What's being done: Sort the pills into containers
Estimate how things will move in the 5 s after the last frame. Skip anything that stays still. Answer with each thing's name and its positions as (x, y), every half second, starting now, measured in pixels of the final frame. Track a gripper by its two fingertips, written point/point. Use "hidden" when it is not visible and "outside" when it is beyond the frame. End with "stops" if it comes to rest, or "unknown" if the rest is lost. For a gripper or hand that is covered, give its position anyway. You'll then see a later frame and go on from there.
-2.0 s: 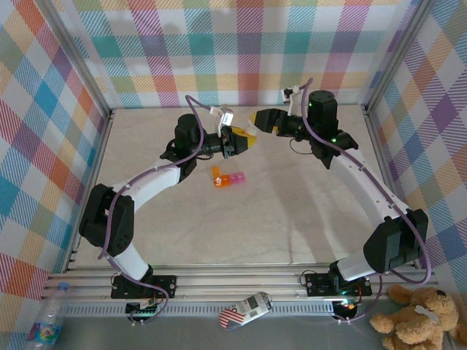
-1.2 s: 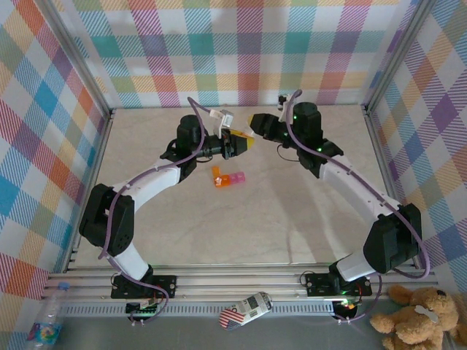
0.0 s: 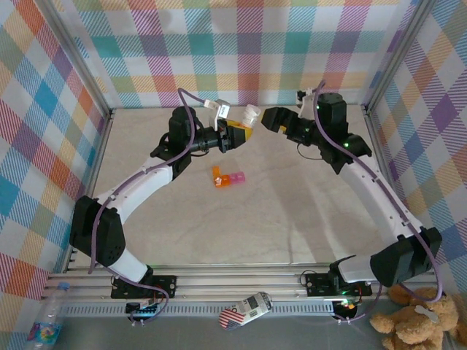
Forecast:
white pill bottle: (249, 120) (247, 112) (246, 103) (245, 100) (245, 99) (244, 99) (242, 100) (239, 101) (241, 94) (247, 96) (248, 98)
robot's left gripper: (246, 128)/(250, 131) (243, 121)/(248, 125) (243, 112)/(247, 115) (242, 108)/(246, 111) (242, 108)/(247, 110) (243, 107)/(247, 110) (242, 110)/(246, 112) (238, 109)/(243, 111) (237, 102)/(242, 104) (245, 105)/(248, 108) (246, 107)/(249, 110)
robot's right gripper: (262, 117)/(277, 124) (260, 92)/(274, 99) (253, 87)/(265, 94) (248, 84)/(257, 91) (245, 84)/(253, 89) (243, 86)/(249, 91) (242, 89)/(247, 92) (237, 88)/(246, 92) (256, 78)/(271, 86) (254, 75)/(262, 79) (244, 83)/(250, 85)

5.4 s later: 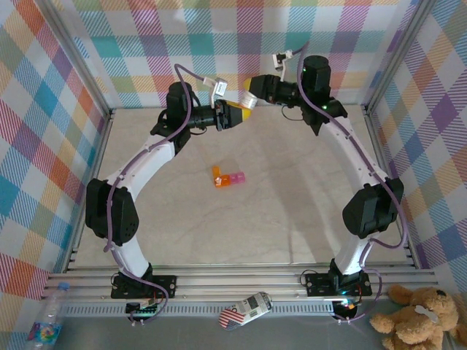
white pill bottle: (248, 100) (243, 99) (239, 98) (243, 98) (247, 98) (244, 99) (240, 99) (236, 96) (239, 95) (244, 97) (243, 98)
robot's left gripper: (245, 109)/(248, 111) (240, 111)/(245, 113) (237, 105)/(243, 107) (243, 104)/(246, 107) (245, 107)/(248, 110) (243, 108)/(246, 110) (235, 107)/(242, 109) (233, 101)/(240, 103) (238, 104)/(243, 106) (243, 107)/(246, 109) (243, 106)/(246, 108)
robot's right gripper: (243, 86)/(247, 87) (237, 84)/(244, 88) (246, 80)/(260, 89) (250, 75)/(258, 81) (241, 82)/(246, 85) (239, 84)/(244, 86) (233, 81)/(241, 85) (225, 85)/(241, 93) (252, 79)/(264, 87) (240, 82)/(247, 86) (240, 83)/(244, 86)

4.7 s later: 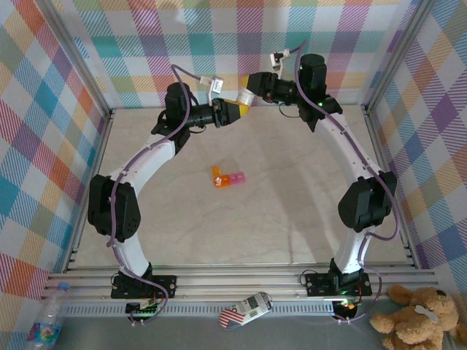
robot's right gripper: (241, 83)/(245, 86) (238, 84)/(244, 87) (235, 83)/(243, 88) (252, 82)/(266, 92) (253, 75)/(261, 81) (244, 77)/(250, 80) (243, 81)/(247, 83) (237, 84)/(243, 87) (232, 81)/(244, 89) (255, 71)/(267, 80) (244, 77)/(253, 82)

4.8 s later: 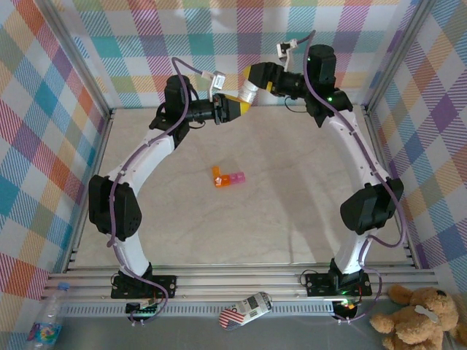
white pill bottle: (247, 93) (248, 95) (248, 97) (248, 97) (248, 97) (248, 99) (247, 101) (251, 113) (262, 131) (278, 151) (282, 167)
robot's left gripper: (245, 104)/(248, 106) (246, 106)/(248, 109) (246, 106)/(248, 109) (246, 108)/(248, 110) (246, 108)/(248, 110) (246, 108)/(248, 110) (242, 110)/(246, 112) (234, 116)/(247, 121) (220, 120)/(237, 124) (203, 118)/(224, 119) (198, 123)/(220, 123)
robot's right gripper: (245, 73)/(255, 78) (243, 80)/(250, 84) (241, 84)/(247, 87) (240, 88)/(246, 92) (241, 84)/(246, 88) (243, 85)/(247, 87) (241, 87)/(246, 90) (245, 96)/(250, 99) (261, 109)/(268, 111) (275, 138)/(284, 139) (280, 155)/(289, 155)

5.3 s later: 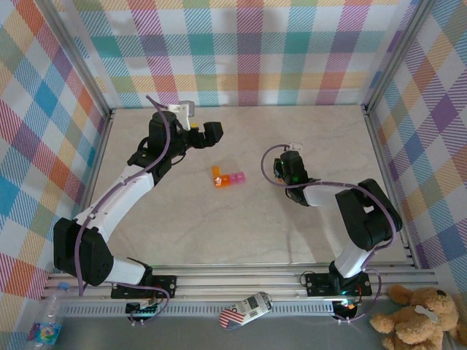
robot's left gripper: (197, 126)/(219, 125) (197, 126)/(219, 125) (189, 130)/(212, 128) (174, 141)/(198, 137) (166, 147)/(190, 140) stops
robot's right gripper: (279, 160)/(289, 161) (276, 161)/(293, 163) (267, 127)/(286, 127) (234, 152)/(250, 152) (232, 170)/(248, 172) (222, 172)/(236, 176) (223, 167)/(238, 167) (226, 169)/(242, 170) (217, 179)/(232, 181) (219, 172)/(236, 170) (227, 180)/(244, 179)

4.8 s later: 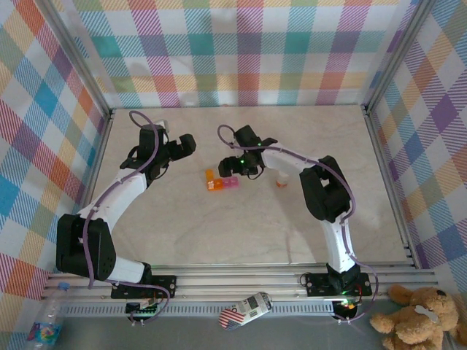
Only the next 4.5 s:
robot's left gripper: (166, 149)/(189, 141) (166, 149)/(189, 141) (167, 149)/(189, 141) (168, 150)/(190, 142) (168, 151)/(190, 142) (169, 151)/(191, 143) (177, 153)/(198, 145) (186, 159)/(204, 154) (190, 160)/(199, 157) (195, 160)/(196, 160)
robot's right gripper: (223, 173)/(240, 172) (225, 181)/(242, 181) (215, 179)/(231, 179) (219, 191)/(235, 191) (210, 177)/(226, 178) (217, 167)/(233, 168) (226, 156)/(243, 156) (232, 164)/(247, 163) (231, 164)/(243, 163) (227, 167)/(239, 165)

